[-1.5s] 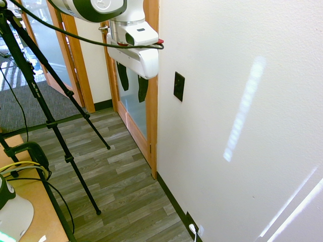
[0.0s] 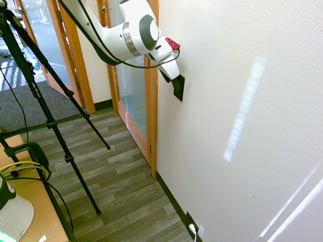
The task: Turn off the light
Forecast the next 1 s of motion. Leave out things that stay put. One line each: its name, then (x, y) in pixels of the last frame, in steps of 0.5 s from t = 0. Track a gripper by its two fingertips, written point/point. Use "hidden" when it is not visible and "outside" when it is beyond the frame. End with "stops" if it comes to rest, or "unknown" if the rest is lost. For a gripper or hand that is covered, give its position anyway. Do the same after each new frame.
gripper: (177, 88)/(168, 80) (178, 87)/(172, 80) (177, 85)/(176, 83)

